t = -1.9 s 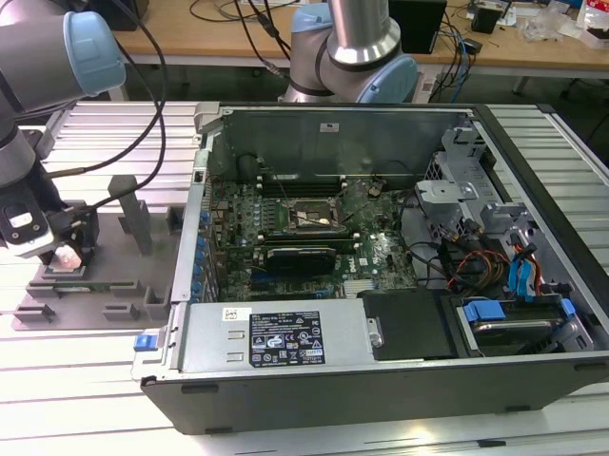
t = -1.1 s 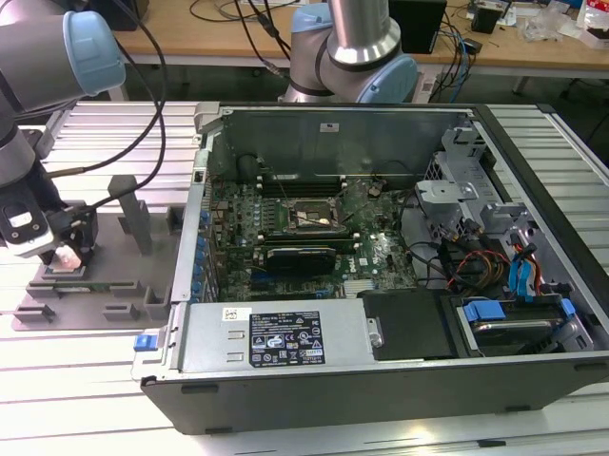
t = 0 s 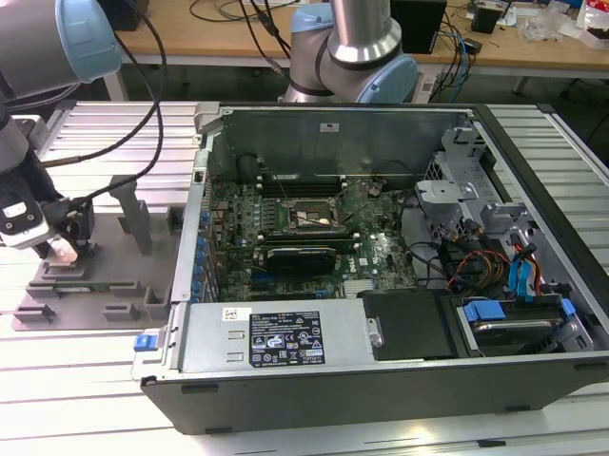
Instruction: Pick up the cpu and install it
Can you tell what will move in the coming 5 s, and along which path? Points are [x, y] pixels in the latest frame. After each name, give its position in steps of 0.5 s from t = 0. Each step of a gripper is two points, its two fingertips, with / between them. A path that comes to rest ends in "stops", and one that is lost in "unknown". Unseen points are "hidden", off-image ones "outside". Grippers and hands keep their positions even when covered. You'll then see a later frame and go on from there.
square silver CPU: [62, 252] [56, 243] [49, 233] [41, 223] [35, 216] [30, 208] [26, 203] [26, 202] [26, 201] stops
gripper: [87, 254]/[55, 256] [84, 249]/[51, 250] [78, 240]/[44, 241] [69, 227]/[34, 228] [61, 214]/[25, 216] [58, 210]/[21, 211] [58, 210]/[21, 211] [58, 209]/[20, 210] [56, 207]/[19, 208] stops

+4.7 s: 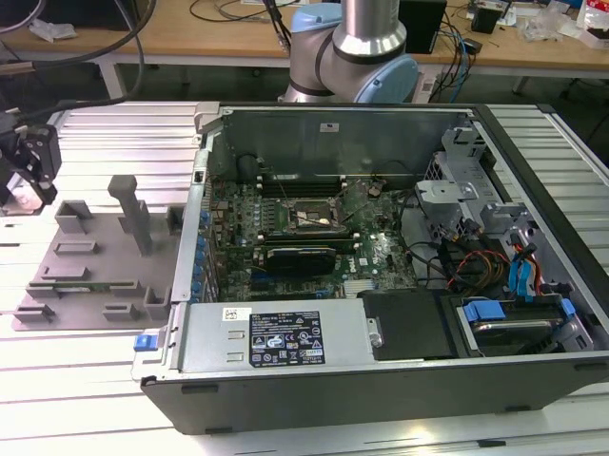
square silver CPU: [25, 199] [23, 197] [20, 193] [16, 188] [13, 184] [10, 179] [7, 175] [2, 169] [1, 164] [0, 158] [2, 156]
gripper: [55, 205]/[18, 207] [54, 203]/[16, 205] [51, 199]/[13, 200] [48, 194]/[9, 195] [45, 190]/[5, 191] [42, 185]/[2, 187] [39, 181]/outside [36, 176]/outside [33, 171]/outside [29, 165]/outside [26, 160]/outside

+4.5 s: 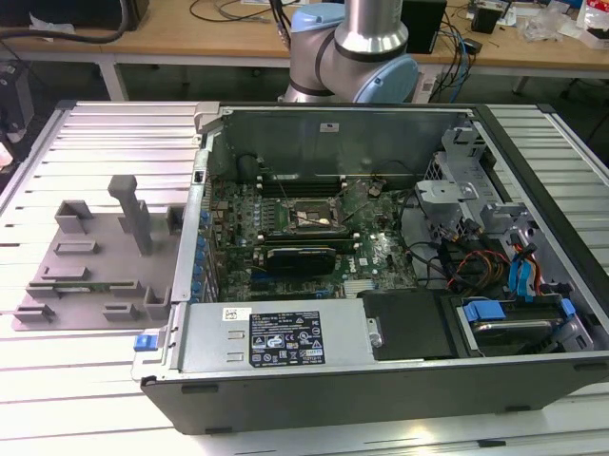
square silver CPU: [0, 158] [2, 156] [4, 155] [6, 154] [8, 152] [25, 152] [46, 152] [61, 152] [78, 152] [95, 152] [112, 152]
gripper: [29, 165]/outside [26, 160]/outside [27, 160]/outside [35, 160]/outside [44, 160]/[1, 161] [62, 160]/[19, 161] [80, 159]/[38, 161] [93, 159]/[51, 160] [112, 159]/[71, 160] [130, 159]/[89, 160] [144, 158]/[103, 160]

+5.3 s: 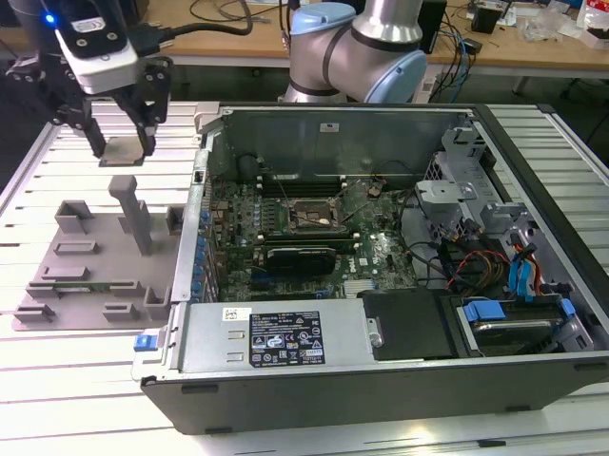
square silver CPU: [123, 152] [137, 151] [152, 151] [167, 151] [183, 151] [199, 150] [219, 150] [247, 150] [271, 150] [290, 150] [315, 150]
gripper: [153, 158]/[112, 159] [167, 158]/[126, 159] [179, 158]/[139, 159] [193, 157]/[153, 159] [209, 157]/[169, 158] [222, 157]/[183, 158] [245, 157]/[206, 158] [269, 156]/[230, 157] [293, 156]/[255, 157] [314, 155]/[276, 157] [335, 155]/[298, 156]

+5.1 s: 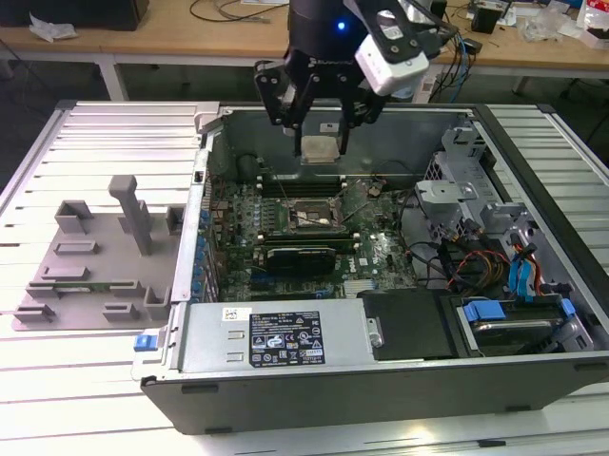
square silver CPU: [320, 150] [329, 155] [334, 162] [333, 169] [331, 177] [331, 179] [329, 180] [326, 178] [322, 175] stops
gripper: [339, 155]/[302, 156] [351, 158]/[314, 159] [350, 166]/[314, 167] [348, 174]/[313, 175] [347, 179]/[313, 181] [347, 183]/[313, 184] [345, 181]/[311, 182] [341, 174]/[308, 175] [336, 175]/[304, 176] stops

